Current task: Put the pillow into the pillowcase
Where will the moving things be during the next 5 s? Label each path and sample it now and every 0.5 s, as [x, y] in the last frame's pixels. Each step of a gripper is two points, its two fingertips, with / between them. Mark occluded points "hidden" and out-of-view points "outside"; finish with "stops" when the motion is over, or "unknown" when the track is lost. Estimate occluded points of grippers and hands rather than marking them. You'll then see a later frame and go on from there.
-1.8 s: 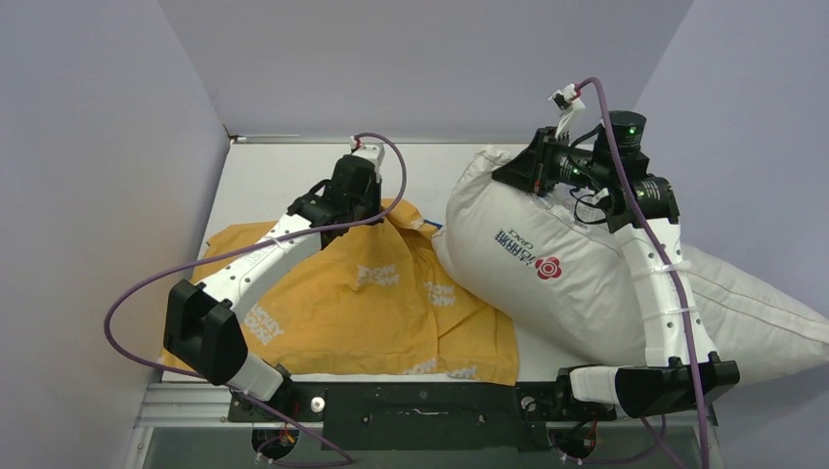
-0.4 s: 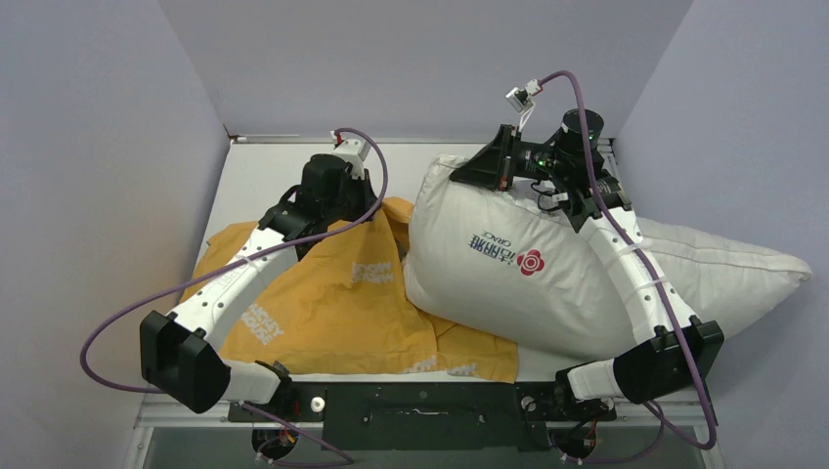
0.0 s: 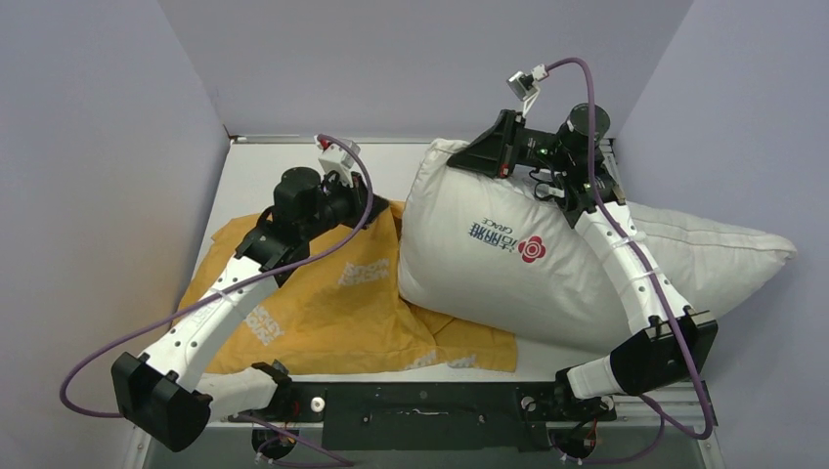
white pillow: [570, 255] [557, 251] [554, 272] [543, 267] [539, 267] [545, 275] [546, 275] [551, 276] [558, 277] [563, 277] [571, 279]
yellow pillowcase: [341, 299] [337, 301] [330, 295] [326, 299] [324, 303] [325, 308] [328, 308] [329, 310] [333, 310] stops
robot's left gripper: [385, 201]/[387, 202] [373, 212]/[375, 212] [366, 196]/[368, 197] [354, 209]/[356, 209] [323, 240]/[326, 240] [318, 250]/[343, 250] [351, 255]/[375, 261] [350, 250]/[360, 254] [350, 239]/[377, 251] [352, 254]/[373, 265] [365, 227]/[368, 228]
robot's right gripper: [448, 160]/[448, 160] [446, 155]/[445, 155] [429, 199]/[427, 198] [406, 211]/[407, 210] [422, 205]/[423, 204] [426, 217]/[427, 216] [427, 217]/[428, 216] [433, 214]/[435, 212] [441, 214]/[442, 213] [447, 210]/[449, 209] [454, 206]/[456, 205]

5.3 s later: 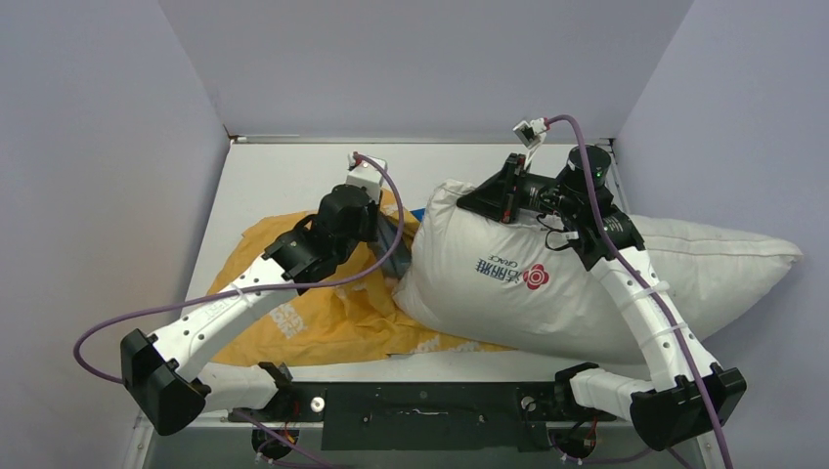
white pillow: [579, 279] [577, 279] [576, 279] [575, 279] [575, 279] [580, 275] [573, 258] [560, 250] [548, 261] [541, 265] [538, 259]
yellow pillowcase: [334, 290] [333, 291] [332, 292] [332, 292] [332, 290] [339, 288] [335, 288] [327, 288] [319, 289] stops
robot's left gripper: [368, 209]/[375, 212] [360, 233]/[386, 244] [347, 227]/[375, 237] [358, 207]/[386, 215] [358, 205]/[361, 206] [363, 192]/[365, 192] [369, 197]/[371, 198] [377, 208]/[379, 209] stops
robot's right gripper: [459, 200]/[460, 199] [457, 204]/[458, 202] [456, 204]/[457, 202] [456, 204]/[457, 203] [456, 204]/[457, 203] [460, 194]/[461, 192] [461, 163]/[462, 161] [457, 151]/[456, 149] [423, 201]/[422, 199] [417, 189]/[417, 188] [419, 174]/[419, 172]

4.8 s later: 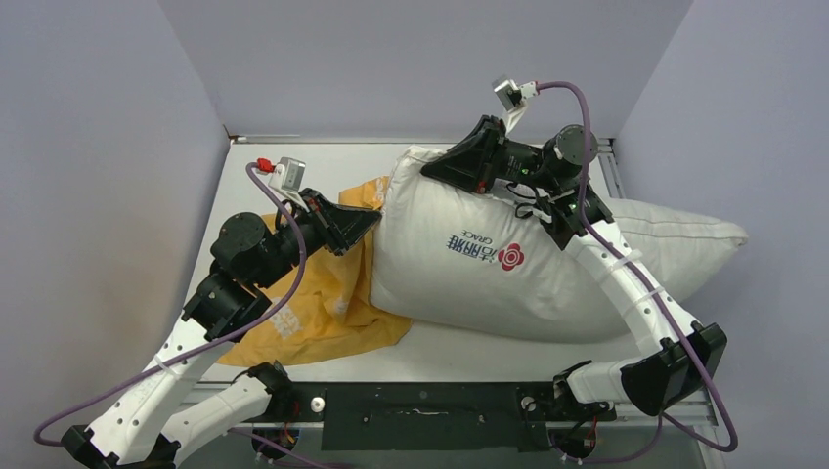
white pillow: [539, 255] [535, 268] [535, 271] [535, 273] [538, 274] [541, 274] [544, 275] [548, 280] stops
yellow pillowcase: [315, 282] [315, 293] [314, 296] [314, 298] [317, 301] [321, 304] [325, 306] [330, 306] [335, 306] [344, 296] [342, 289]
robot's left gripper: [377, 211]/[379, 212] [378, 211]/[380, 211] [400, 208]/[401, 208] [410, 212]/[411, 212] [394, 220]/[395, 221] [392, 234]/[393, 235] [391, 233]/[392, 234] [413, 212]/[416, 213] [437, 219]/[438, 220] [481, 232]/[482, 234] [486, 239]/[488, 240]
robot's right gripper: [422, 168]/[422, 166] [410, 203]/[409, 201] [415, 224]/[415, 222] [413, 208]/[414, 206] [432, 176]/[433, 173] [434, 166]/[435, 163] [415, 220]/[416, 217] [390, 252]/[391, 249] [398, 256]/[398, 252] [424, 224]/[424, 221] [421, 229]/[421, 227]

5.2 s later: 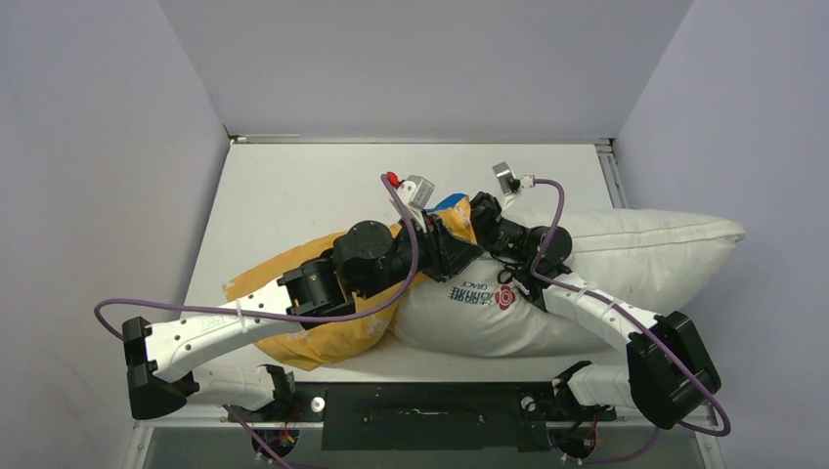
yellow pillowcase: [342, 289] [342, 286] [342, 285] [348, 282] [351, 280] [353, 280] [354, 281] [355, 282] [359, 292] [363, 302] [363, 303]
robot's left gripper: [477, 247]/[483, 250] [419, 275]/[449, 291] [385, 280]/[416, 292] [419, 295]/[424, 299] [478, 327]/[482, 332] [423, 278]/[452, 298] [428, 281]/[431, 282] [475, 307]/[478, 309] [417, 248]/[454, 275] [411, 191]/[454, 205] [461, 210]/[464, 212]

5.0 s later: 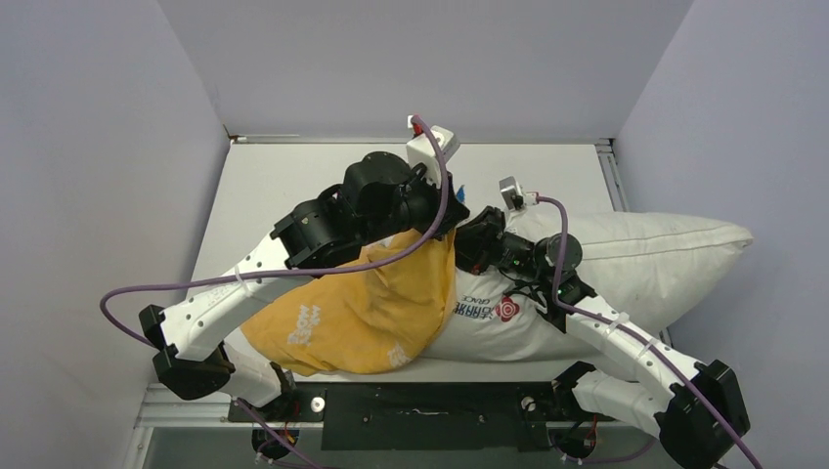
white pillow: [560, 288] [561, 286] [553, 274] [550, 269] [553, 274] [554, 276] [554, 276] [554, 276] [554, 273] [554, 270] [546, 251]
yellow pillowcase: [363, 303] [365, 298] [361, 286] [356, 283] [356, 284] [358, 283] [360, 280] [352, 280] [354, 280] [355, 278] [356, 268]
robot's left gripper: [465, 210]/[469, 211] [516, 215]/[522, 219] [393, 222]/[436, 241] [365, 215]/[411, 229] [421, 200]/[425, 202] [468, 194]/[477, 201] [376, 200]/[421, 220] [426, 264]/[446, 275] [469, 285]/[473, 288] [477, 279]/[495, 294] [444, 234]/[477, 248]
robot's right gripper: [427, 241]/[428, 239] [433, 241]/[434, 239] [419, 209]/[419, 207] [418, 200]/[419, 199] [424, 213]/[425, 212] [426, 217]/[427, 215] [426, 215]/[427, 214] [426, 215]/[427, 213] [425, 210]/[425, 209] [431, 206]/[433, 204] [472, 191]/[508, 182]

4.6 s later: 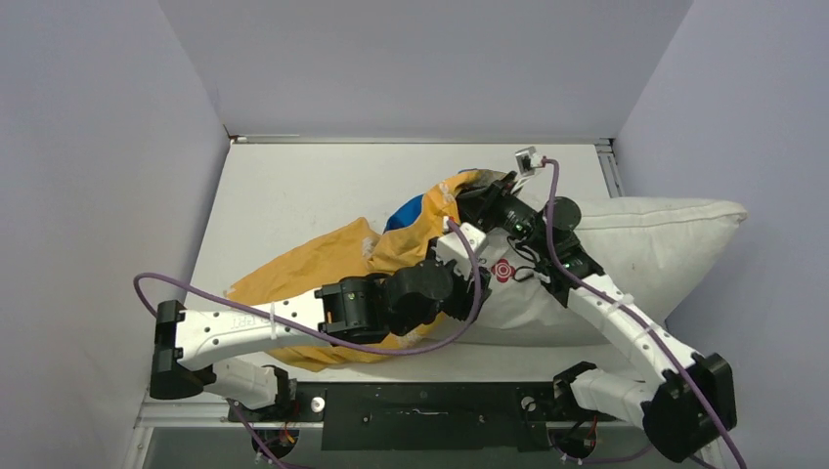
white pillow: [554, 269] [543, 243] [531, 213] [526, 201] [526, 201] [518, 202] [491, 207] [469, 208] [469, 211] [472, 216] [496, 233]
yellow pillowcase: [355, 277] [356, 263] [353, 248] [345, 236] [350, 235] [350, 238] [350, 283] [335, 298] [337, 296] [340, 291] [348, 252]
robot's left gripper: [464, 271]/[489, 289] [440, 215]/[474, 226] [390, 199]/[434, 209] [391, 282]/[426, 282] [408, 271]/[412, 269] [421, 274]/[423, 273] [450, 310]/[459, 313] [408, 288]/[434, 297] [334, 267]/[369, 260] [376, 240]/[403, 241] [368, 202]/[405, 204]
robot's right gripper: [442, 199]/[454, 192] [474, 203]/[511, 195] [465, 239]/[500, 232] [469, 249]/[501, 242] [504, 238]/[541, 239] [495, 250]/[498, 250] [468, 260]/[471, 260] [469, 235]/[504, 228] [495, 223]/[503, 223] [505, 246]/[507, 245] [479, 275]/[496, 271]

